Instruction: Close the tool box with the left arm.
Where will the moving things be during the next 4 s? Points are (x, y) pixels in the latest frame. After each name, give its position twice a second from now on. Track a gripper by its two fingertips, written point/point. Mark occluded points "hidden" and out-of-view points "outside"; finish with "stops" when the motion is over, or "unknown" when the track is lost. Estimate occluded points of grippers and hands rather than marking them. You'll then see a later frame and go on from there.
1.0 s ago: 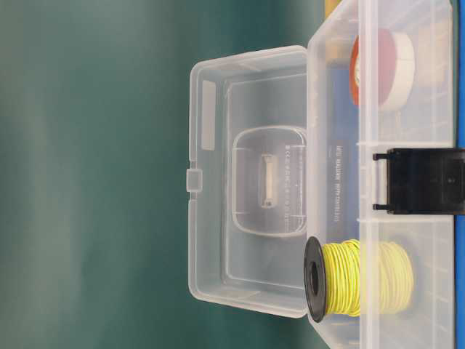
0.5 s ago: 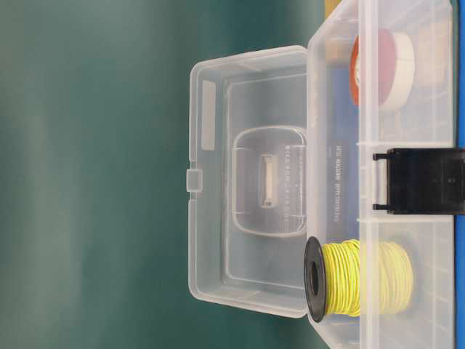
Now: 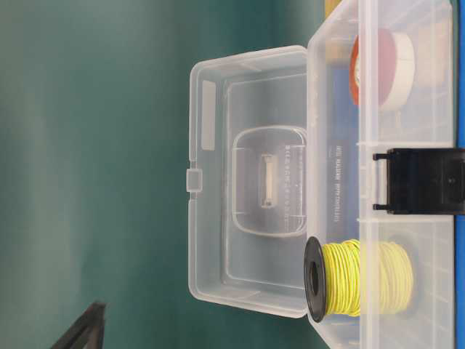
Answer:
clear plastic toolbox lid: (249, 182) (249, 182) (249, 182) (244, 182) (228, 182) (231, 181) (307, 179) stops
black robot gripper: (98, 302)/(105, 305) (163, 228)/(168, 232) (216, 212)/(221, 217) (200, 217)/(206, 222) (159, 226)/(166, 233) (184, 264)/(192, 280) (183, 302)/(190, 325) (171, 325)/(177, 337) outside

